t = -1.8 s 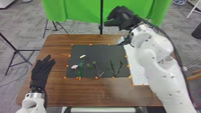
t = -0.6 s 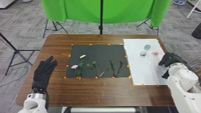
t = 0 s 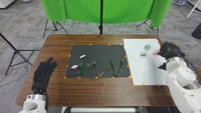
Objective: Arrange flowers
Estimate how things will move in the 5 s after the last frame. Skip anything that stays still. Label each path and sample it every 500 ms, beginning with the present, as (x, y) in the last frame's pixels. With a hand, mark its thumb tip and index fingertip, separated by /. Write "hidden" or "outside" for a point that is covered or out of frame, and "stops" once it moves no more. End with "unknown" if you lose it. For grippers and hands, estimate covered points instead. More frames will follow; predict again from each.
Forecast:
peach flower head: (159, 53) (115, 52) (89, 54) (88, 59) (89, 62) (90, 63) stops
right hand: (158, 54)/(160, 51) (116, 53)/(116, 49) (91, 55)/(88, 51) (91, 60)/(88, 57) (91, 63)/(88, 59) (93, 64)/(88, 59) (109, 49)/(108, 44) (124, 33)/(127, 28) (134, 47)/(136, 43) (141, 56)/(144, 52) (121, 46)/(123, 42)

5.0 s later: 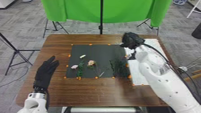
light blue flower head: hidden (100, 56) (100, 63) stops
pink flower head: hidden (155, 53) (155, 53) (155, 53) (155, 53) (155, 53) hidden (120, 48) (117, 56) (117, 60) (117, 60)
right hand: (121, 46)/(123, 42) (99, 59)/(100, 54) (100, 65)/(100, 61) (97, 64)/(101, 58) (123, 58)/(129, 54) (150, 52)/(157, 49) (153, 54)/(155, 51) (124, 50)/(126, 46) (115, 57)/(117, 54) (112, 60)/(116, 56) (125, 50)/(131, 46)

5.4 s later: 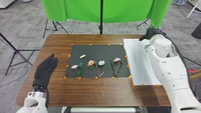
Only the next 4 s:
teal flower head: (147, 47) hidden (133, 50) (126, 58) (123, 63) (123, 66) (123, 69) stops
right hand: (139, 40)/(146, 35) (144, 51)/(147, 47) (133, 52)/(135, 47) (124, 60)/(125, 56) (121, 65)/(123, 60) (122, 62)/(124, 58) (123, 58)/(126, 55) (134, 48)/(136, 43) (139, 54)/(140, 48)

